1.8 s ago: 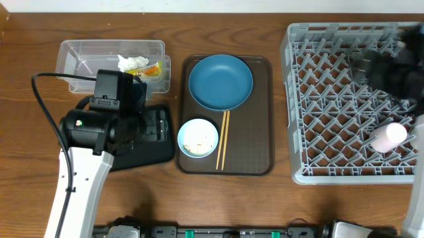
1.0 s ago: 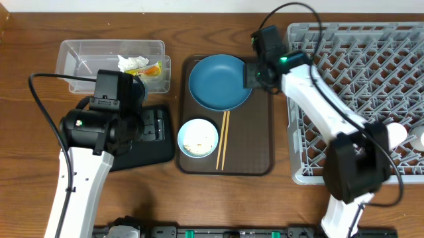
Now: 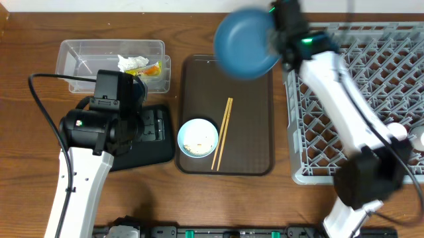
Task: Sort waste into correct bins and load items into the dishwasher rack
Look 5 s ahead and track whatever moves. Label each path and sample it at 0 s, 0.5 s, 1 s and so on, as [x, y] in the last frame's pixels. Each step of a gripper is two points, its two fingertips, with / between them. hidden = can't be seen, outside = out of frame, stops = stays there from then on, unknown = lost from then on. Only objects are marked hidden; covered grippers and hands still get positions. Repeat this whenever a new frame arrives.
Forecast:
blue plate: [246, 44] hidden hidden hidden hidden hidden hidden hidden hidden [420, 49] [420, 49]
robot's left gripper: [133, 126]/[161, 126] [133, 126]/[161, 126] [133, 126]/[161, 126] [133, 125]/[161, 124] [134, 123]/[161, 123] [134, 122]/[161, 122] [134, 119]/[162, 119] [132, 119]/[164, 118] [137, 108]/[170, 108] [189, 123]/[217, 130] [212, 138]/[228, 145]
robot's right gripper: [289, 32]/[289, 32] outside outside outside outside outside [418, 35]/outside [383, 35]/outside [318, 73]/[352, 75] [298, 88]/[330, 89] [298, 88]/[330, 89]

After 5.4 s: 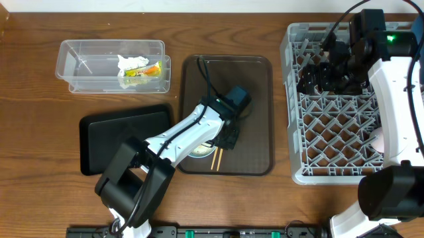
light blue bowl: [198, 138] [198, 138] [195, 136] [173, 134] [150, 132] [152, 128] [154, 125] [156, 126] [156, 128] [152, 126] [150, 125]
leftover rice: [198, 142] [198, 142] [195, 140] [170, 139] [144, 139] [145, 142] stops
robot's left gripper: [217, 139]/[223, 142] [213, 141]/[217, 143] [213, 141]/[213, 141] [188, 119]/[189, 119] [160, 125]/[160, 125] [151, 121]/[151, 120] [150, 115]/[150, 115] [150, 115]/[150, 115] [150, 115]/[150, 114] [146, 114]/[146, 114] [144, 116]/[144, 115]

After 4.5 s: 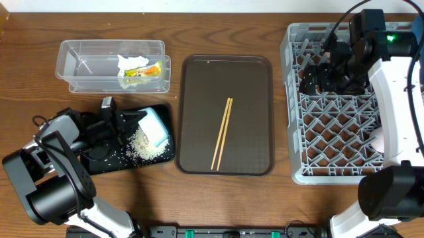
light blue bowl: [152, 126] [150, 125] [161, 125] [188, 125] [213, 123] [220, 125] [216, 130] [216, 132] [217, 132] [219, 132] [223, 133]
robot's left gripper: [146, 114]/[146, 114] [144, 116]/[144, 115] [154, 113]/[154, 113] [208, 129]/[209, 129] [232, 138]/[235, 139] [220, 135]/[237, 143] [154, 147]/[176, 148] [135, 148]/[158, 147] stops
robot's right gripper: [300, 90]/[333, 90] [300, 90]/[333, 90] [300, 90]/[333, 90] [300, 90]/[333, 90] [300, 90]/[333, 90] [299, 90]/[332, 90] [265, 96]/[294, 89] [233, 125]/[250, 119] [235, 130]/[243, 128] [238, 129]/[242, 129] [243, 130]/[243, 130]

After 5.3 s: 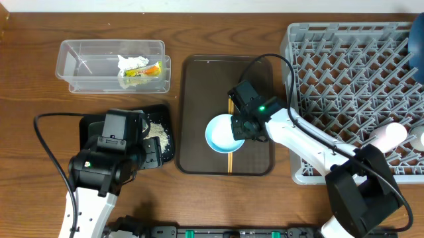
light blue bowl: [225, 134] [256, 69] [367, 27] [384, 38] [369, 51] [351, 61] [345, 64] [342, 66] stops
wooden chopstick: [229, 136] [229, 136] [229, 136] [229, 136] [229, 136] [229, 136] [229, 136] [229, 136] [229, 136] [226, 135] [216, 133]
wooden chopstick: [232, 136] [232, 136] [232, 136] [232, 136] [232, 136] [232, 136] [232, 136] [232, 136] [232, 136] [233, 136] [242, 136]
robot's right gripper: [243, 130]/[243, 130] [291, 57]/[291, 57] [386, 24]/[386, 24] [395, 37]/[395, 37] [376, 52]/[376, 52] [349, 66]/[353, 66] [327, 70]/[346, 67] [257, 91]/[279, 86] [229, 125]/[248, 122] [231, 129]/[249, 128] [240, 131]/[248, 130]

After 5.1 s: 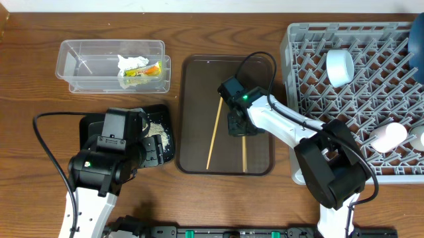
wooden chopstick: [214, 133] [215, 133] [214, 133] [213, 133] [213, 133] [213, 133] [213, 133] [213, 133] [227, 134] [244, 122] [279, 108]
wooden chopstick: [244, 136] [246, 137] [275, 128] [304, 120] [304, 126] hidden hidden hidden hidden hidden hidden
robot's right gripper: [243, 131]/[246, 131] [246, 131]/[246, 131] [286, 102]/[286, 102] [307, 111]/[307, 111] [301, 121]/[304, 121] [299, 106]/[313, 105] [247, 94]/[266, 89] [209, 127]/[226, 123] [222, 132]/[234, 130] [241, 129]/[241, 129] [287, 88]/[287, 88]

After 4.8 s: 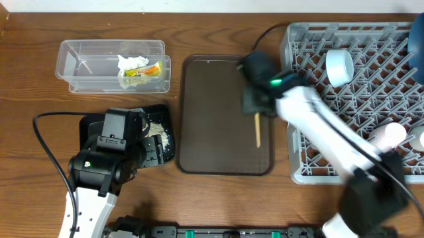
wooden chopstick: [256, 109] [314, 107] hidden hidden hidden hidden hidden hidden hidden hidden hidden
robot's left gripper: [134, 148]/[159, 147] [134, 148]/[159, 147] [134, 149]/[159, 147] [134, 149]/[159, 147] [137, 141]/[165, 140] [138, 154]/[167, 152] [121, 164]/[155, 166] [118, 167]/[153, 169] stops
robot's right gripper: [257, 102]/[257, 102] [314, 100]/[314, 100] [305, 115]/[305, 115] [301, 117]/[309, 116] [282, 90]/[315, 88] [297, 112]/[329, 114] [308, 140]/[344, 138] [309, 153]/[345, 152] [309, 154]/[346, 152] [316, 147]/[355, 144] [314, 131]/[353, 127]

